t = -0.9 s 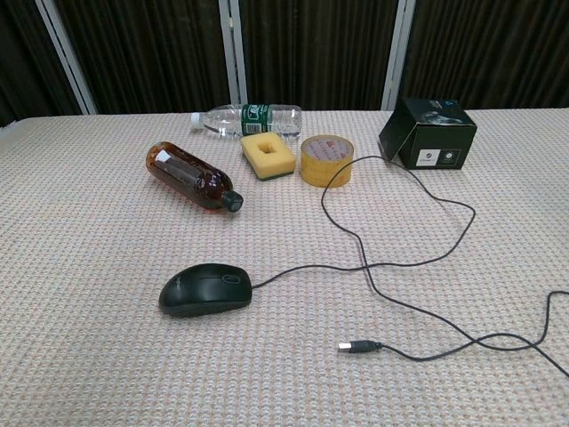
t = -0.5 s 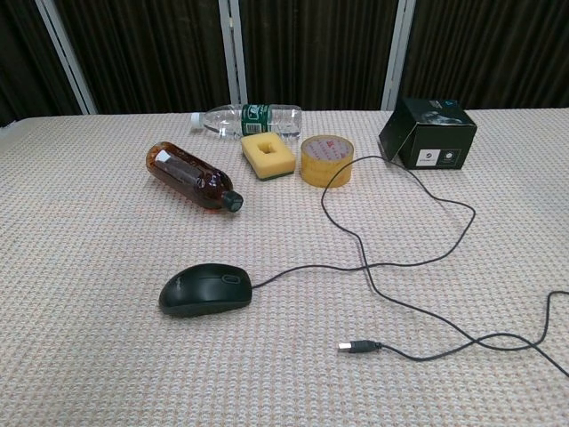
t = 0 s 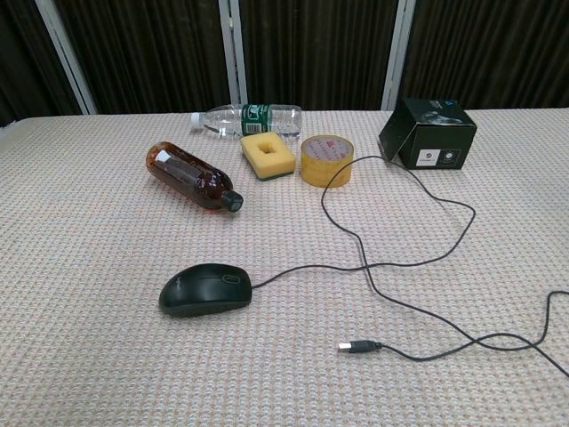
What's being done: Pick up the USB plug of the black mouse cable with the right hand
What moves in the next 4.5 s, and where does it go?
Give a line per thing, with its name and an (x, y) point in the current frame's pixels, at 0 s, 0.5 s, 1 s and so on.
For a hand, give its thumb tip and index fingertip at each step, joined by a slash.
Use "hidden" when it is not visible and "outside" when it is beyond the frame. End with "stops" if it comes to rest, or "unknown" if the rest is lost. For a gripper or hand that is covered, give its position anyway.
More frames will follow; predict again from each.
black USB plug: (359, 346) (359, 346) (359, 346) (359, 346) (359, 346) (359, 346) (359, 346) (359, 346) (356, 318) (368, 174)
grey robot hand: outside outside (567, 254)/(555, 179) (446, 299)/(411, 241) (386, 324)/(366, 277) (363, 346)/(353, 307) (358, 356)/(357, 328) (355, 358)/(357, 340) (350, 326)/(354, 312) (365, 182)/(373, 171)

